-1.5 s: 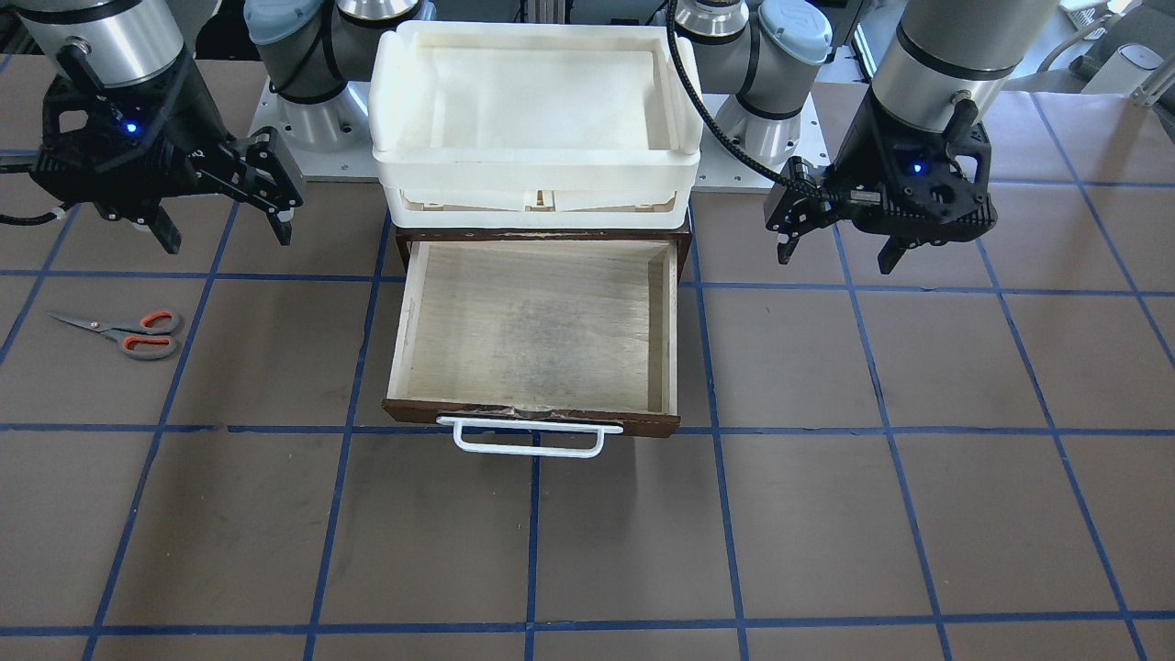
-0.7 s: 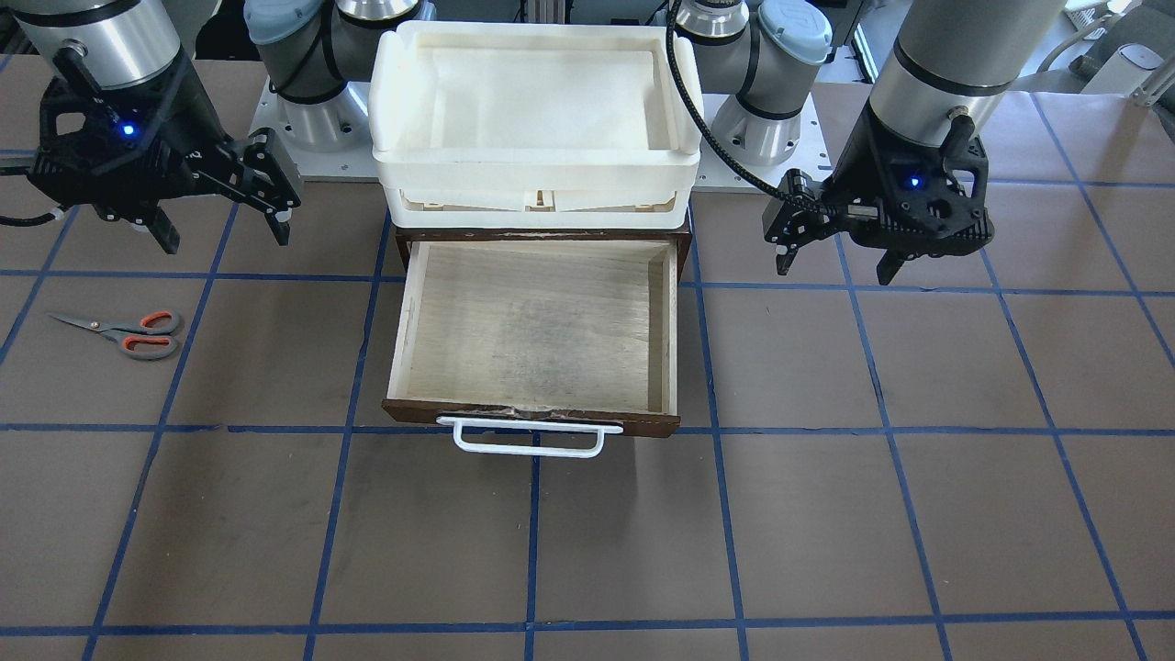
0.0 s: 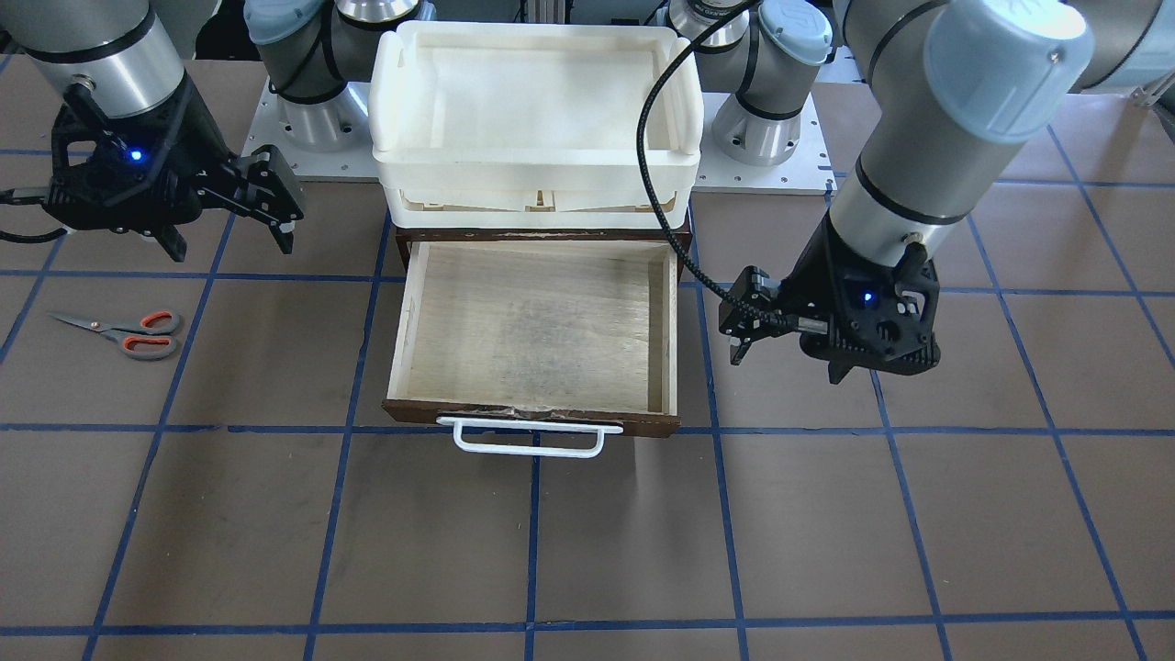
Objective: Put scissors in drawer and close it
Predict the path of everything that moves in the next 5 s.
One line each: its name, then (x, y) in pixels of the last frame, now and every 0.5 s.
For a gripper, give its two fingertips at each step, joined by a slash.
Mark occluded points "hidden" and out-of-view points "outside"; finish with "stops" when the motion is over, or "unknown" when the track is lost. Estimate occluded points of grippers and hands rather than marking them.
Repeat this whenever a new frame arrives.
robot's left gripper: (830, 374)/(739, 359) (786, 444)/(699, 426) (790, 448)/(703, 432) (837, 370)/(749, 357) (882, 279)/(791, 271) (899, 267)/(807, 260) (897, 267)/(806, 260) (893, 268)/(802, 260) stops
robot's right gripper: (286, 247)/(188, 253) (284, 241)/(196, 265) (213, 261)/(147, 305) (129, 299)/(80, 355) (98, 324)/(71, 383) (115, 311)/(97, 367) (119, 309)/(104, 358) (124, 295)/(108, 341) (120, 301)/(104, 342) (120, 308)/(105, 346) (119, 311)/(107, 344)

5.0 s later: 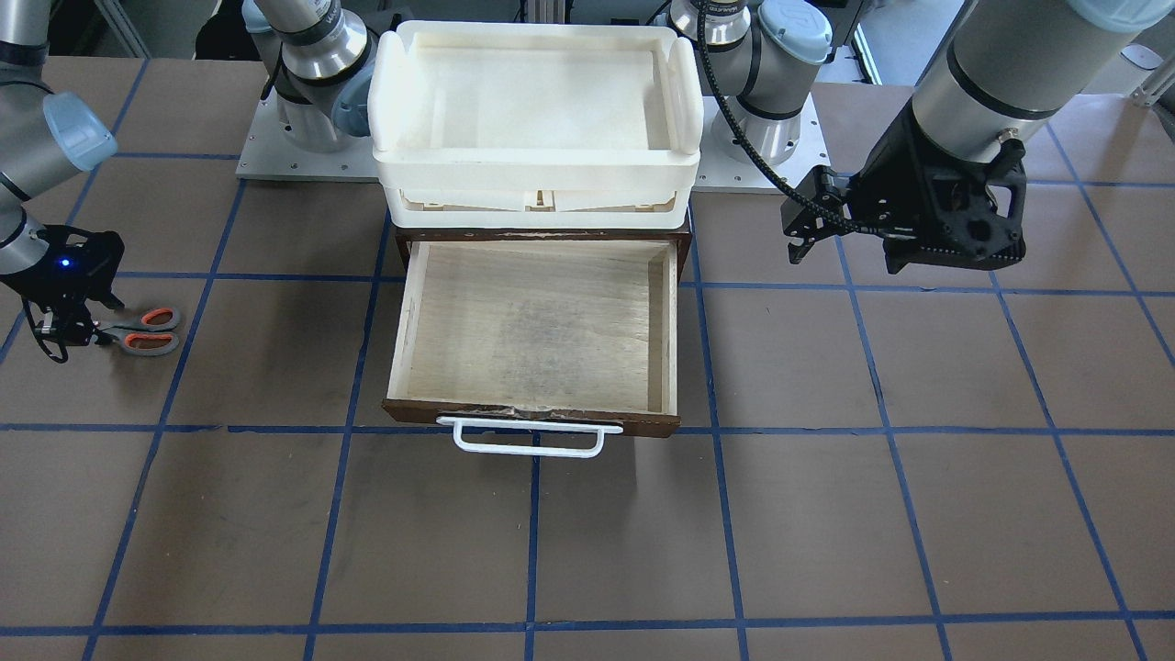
grey and orange scissors: (127, 332) (108, 332) (89, 332) (70, 332) (204, 324) (337, 316) (426, 317) (506, 321) (558, 324) stops
robot's right gripper: (119, 312)/(107, 343) (115, 320)/(109, 336) (73, 328)/(65, 345) (40, 328)/(31, 349) (129, 316)/(119, 340) (308, 300)/(300, 322) (445, 308)/(439, 330) (525, 308)/(522, 328) (541, 311)/(539, 331) stops

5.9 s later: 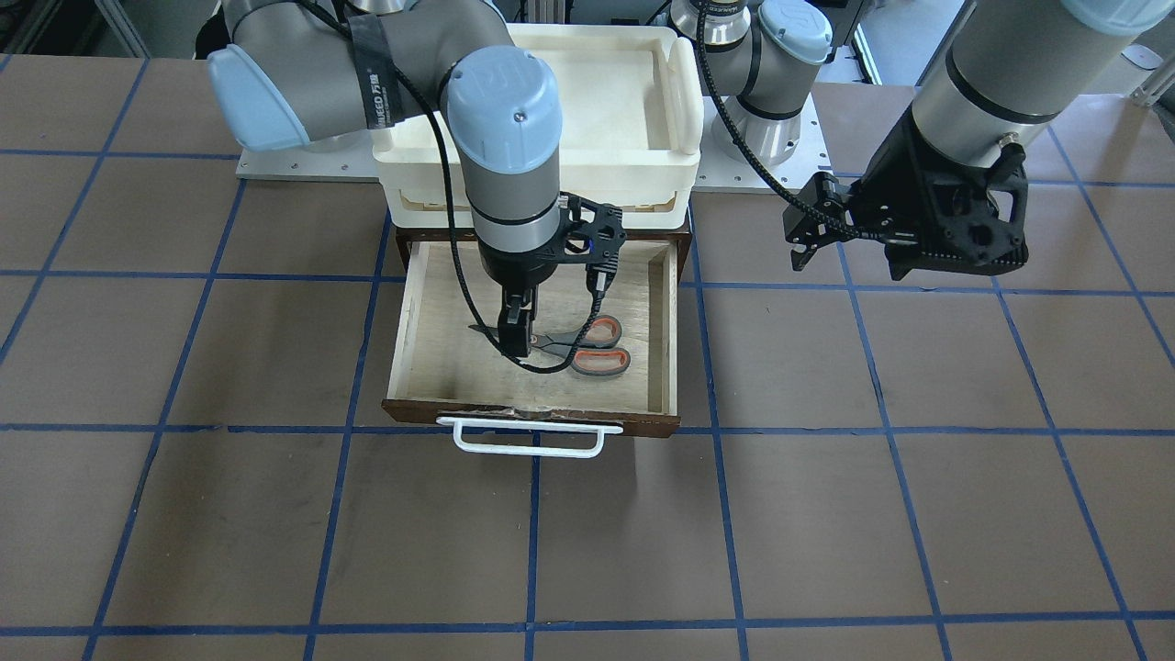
robot's left gripper: (889, 273)/(799, 266) (891, 324)/(797, 315) (846, 384)/(753, 371) (790, 459)/(705, 444) (750, 500)/(670, 486) (735, 501)/(660, 488) (727, 480)/(654, 468) (723, 462)/(651, 450) (725, 448)/(654, 437) (726, 439)/(654, 429) (727, 426)/(655, 416)
robot's right gripper: (532, 282)/(522, 348) (403, 265)/(354, 332) (305, 190)/(213, 235) (303, 184)/(201, 203) (302, 194)/(203, 194) (281, 201)/(179, 198) (272, 221)/(171, 208) (293, 227)/(192, 215) (305, 227)/(206, 218) stops

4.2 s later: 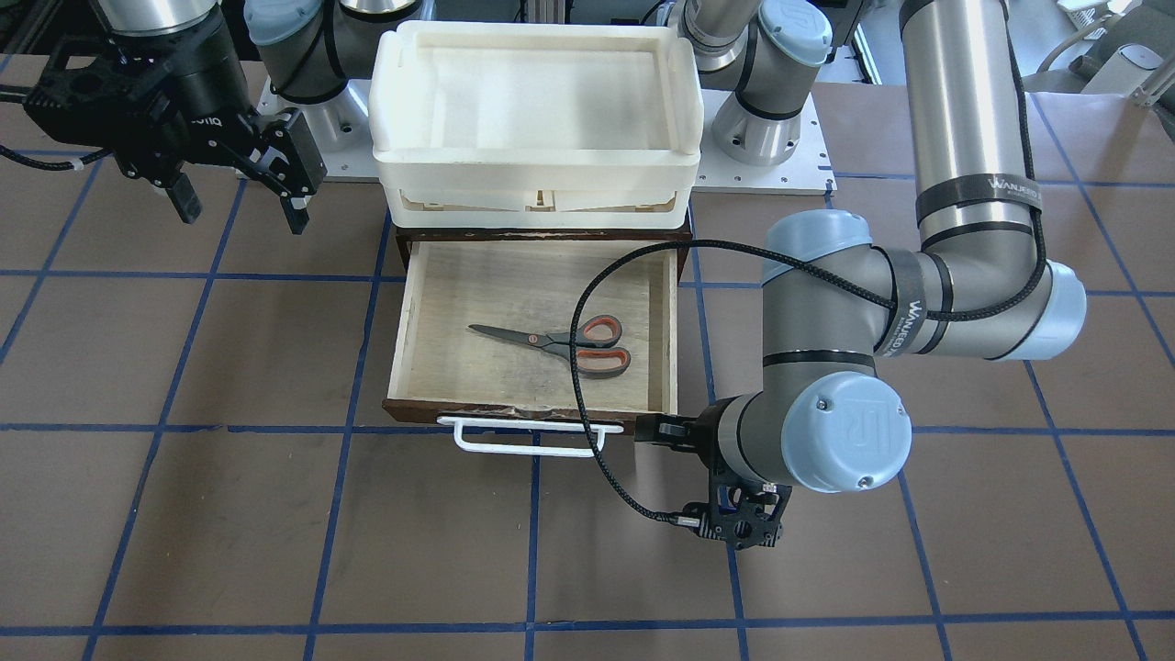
grey and orange scissors: (562, 345) (565, 340) (568, 334) (570, 328) (571, 324) (571, 322) (571, 320) (571, 319) stops
wooden drawer with white handle: (534, 338) (538, 334) (541, 331) (545, 326) (547, 323) (548, 321) (549, 320) stops
robot's left gripper: (726, 443)/(655, 433) (726, 433)/(654, 423) (731, 419)/(660, 409) (739, 405)/(668, 397) (736, 398)/(666, 391) (739, 399)/(668, 392) (735, 425)/(663, 418) (677, 441)/(601, 439) (629, 421)/(553, 428) (600, 405)/(525, 414) (599, 394)/(524, 404)

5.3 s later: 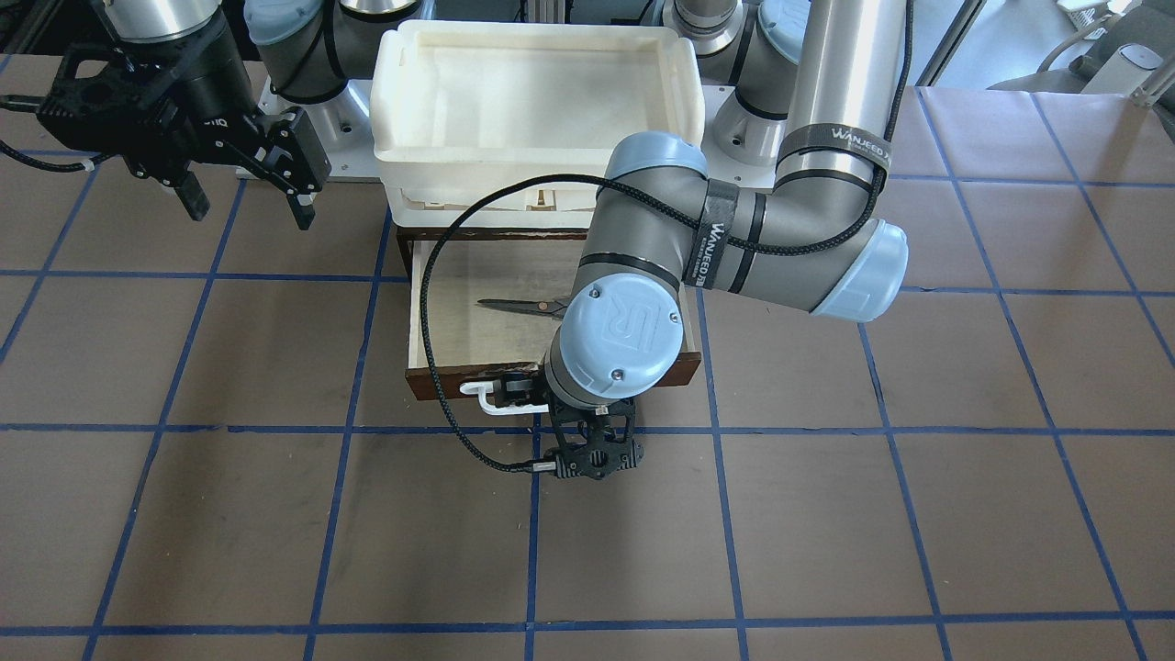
grey and orange scissors: (571, 307) (571, 297) (571, 288) (571, 279) (571, 272) hidden hidden hidden hidden hidden hidden
wooden drawer with white handle: (549, 308) (549, 298) (549, 290) (549, 283) (549, 276) (548, 269) (547, 261) (545, 254) (544, 245) stops
robot's left gripper: (600, 387)/(526, 397) (599, 373)/(526, 383) (599, 359)/(525, 369) (599, 351)/(526, 361) (600, 340)/(527, 351) (596, 327)/(523, 337) (589, 310)/(517, 320) (592, 295)/(520, 305) (586, 273)/(516, 283) (583, 254)/(513, 265) (583, 250)/(513, 262)

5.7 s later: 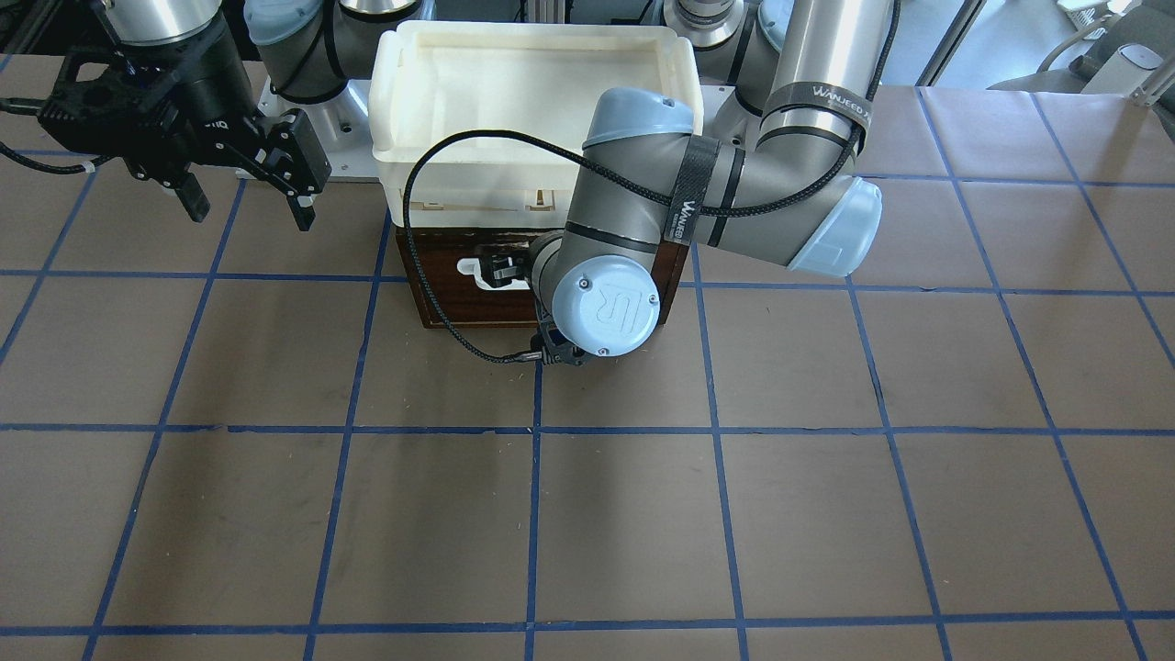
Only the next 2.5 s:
robot's left gripper: (575, 243)/(507, 255) (589, 245)/(518, 257) (713, 277)/(631, 277) (836, 285)/(743, 274) (890, 298)/(793, 292) (898, 255)/(801, 252)

